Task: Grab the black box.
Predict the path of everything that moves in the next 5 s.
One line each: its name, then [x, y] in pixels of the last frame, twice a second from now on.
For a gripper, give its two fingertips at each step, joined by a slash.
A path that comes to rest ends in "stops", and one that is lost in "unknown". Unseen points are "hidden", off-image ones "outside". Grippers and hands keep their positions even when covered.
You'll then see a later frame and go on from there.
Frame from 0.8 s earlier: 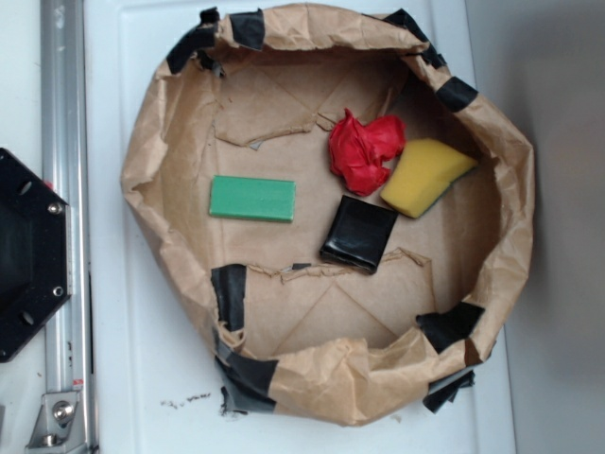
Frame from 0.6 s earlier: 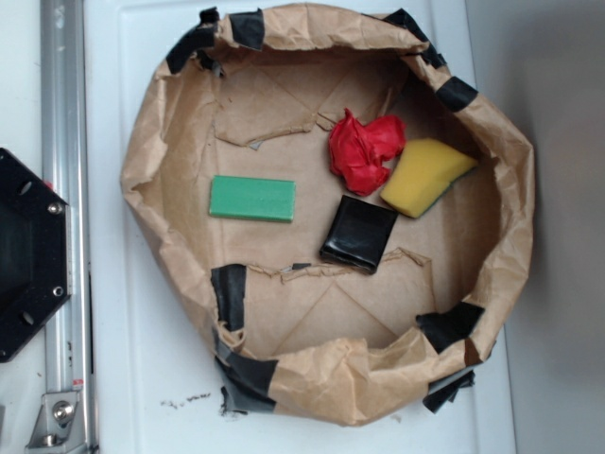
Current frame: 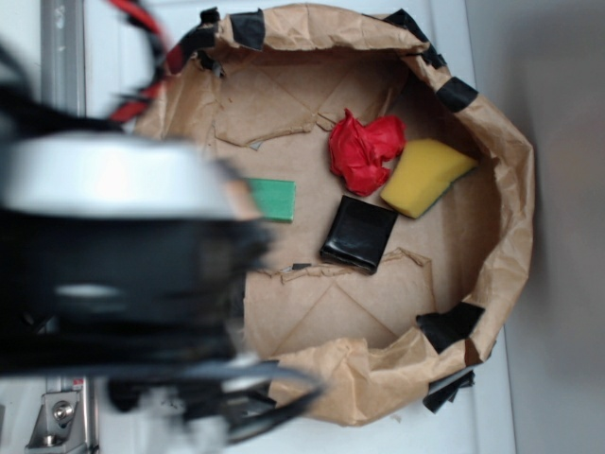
black box: [358, 234] hidden hidden [358, 234] [364, 240] [370, 246] hidden hidden hidden hidden hidden
robot gripper: [123, 255]/[203, 265] [295, 192]/[380, 201] [284, 180]/[364, 187] [272, 168]/[348, 173] [302, 184]/[377, 190] [331, 213]/[404, 219] [315, 239]/[390, 246] [313, 233]/[384, 242] [309, 232]/[377, 241] [325, 246]/[391, 255] [314, 215]/[380, 227]

